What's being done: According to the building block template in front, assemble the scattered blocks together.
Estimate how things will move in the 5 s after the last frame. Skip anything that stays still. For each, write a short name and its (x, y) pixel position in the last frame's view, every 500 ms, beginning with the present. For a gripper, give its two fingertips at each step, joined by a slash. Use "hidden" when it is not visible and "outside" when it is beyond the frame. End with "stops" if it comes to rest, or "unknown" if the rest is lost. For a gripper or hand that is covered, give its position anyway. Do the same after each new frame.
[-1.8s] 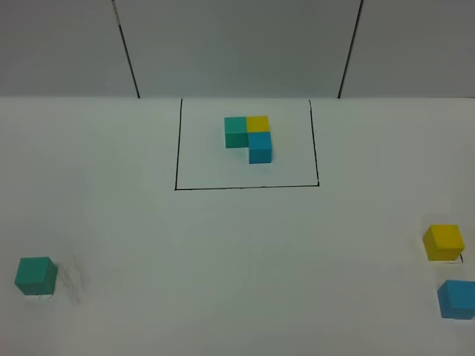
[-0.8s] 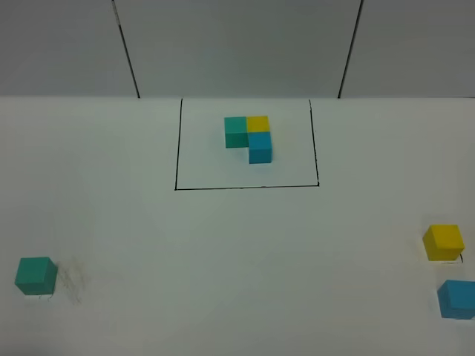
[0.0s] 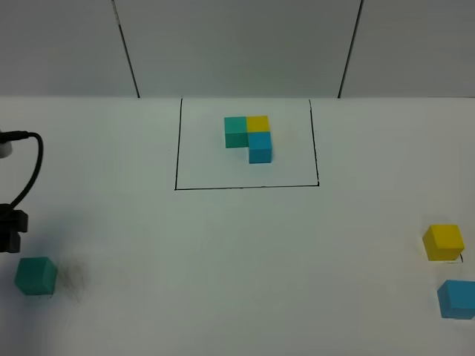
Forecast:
green cube: (36, 276) (36, 276) (36, 276) (34, 266) (134, 257) (218, 254) (225, 256) stops
left gripper: (13, 251)/(0, 256) (47, 268)/(0, 274) (57, 277)/(5, 282) (50, 272)/(15, 260) (138, 269)/(128, 247) (215, 270)/(220, 242) (230, 266)/(228, 244) (242, 229)/(227, 223) (235, 151)/(214, 154) outside outside

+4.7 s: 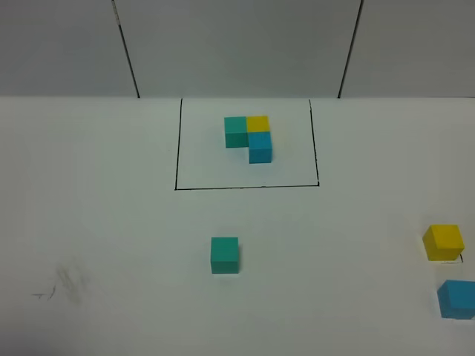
right gripper: outside outside outside outside outside outside outside outside outside (464, 205)/(474, 205) (441, 224)/(474, 222)

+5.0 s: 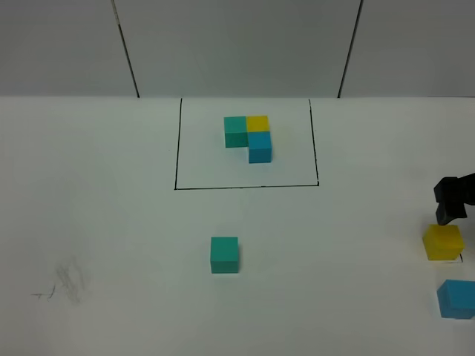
green cube: (224, 255) (224, 255) (224, 255) (224, 255) (224, 255) (224, 255) (224, 255) (222, 253) (219, 250) stops
yellow cube: (443, 243) (443, 243) (429, 239) (372, 225) (322, 226) (279, 245) (258, 251) (251, 251) (246, 250) stops
right gripper: (442, 223)/(474, 221) (425, 238)/(472, 235) (402, 246)/(452, 240) (362, 236)/(383, 216) (320, 239)/(325, 212) (278, 257)/(280, 230) (257, 263)/(258, 236) (250, 264)/(252, 236) (245, 263)/(247, 236) (261, 255)/(259, 232) (322, 243)/(313, 230)

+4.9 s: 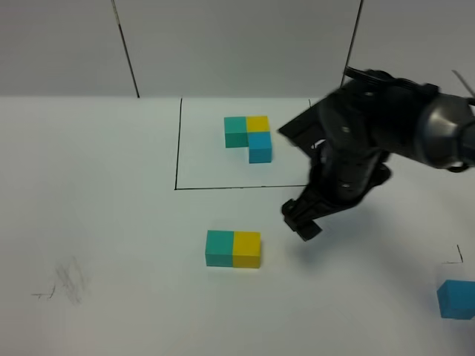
blue cube: (458, 300) (458, 300) (458, 300) (455, 301) (442, 300) (381, 288) (331, 308) (299, 312) (272, 307) (245, 302) (244, 293)
right gripper: (309, 237)/(292, 223) (392, 272)/(419, 265) (431, 292)/(474, 288) (438, 300)/(473, 293) (434, 304)/(461, 294) (372, 293)/(399, 286) (322, 313)/(348, 309) (288, 315)/(316, 313) (257, 308)/(290, 307) (227, 300)/(265, 301) (225, 292)/(263, 293)

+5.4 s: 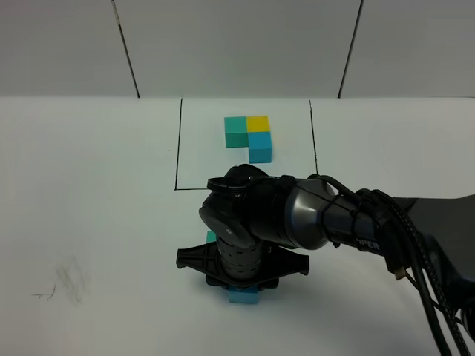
blue cube: (243, 285) (238, 278) (246, 275) (241, 271) stops
right gripper: (225, 286)/(262, 287) (220, 278)/(256, 280) (228, 275)/(265, 277) (223, 272)/(259, 274) (220, 273)/(260, 274) (218, 274)/(261, 274) (257, 235)/(280, 231) (312, 179)/(306, 171) (341, 151)/(319, 139) outside outside

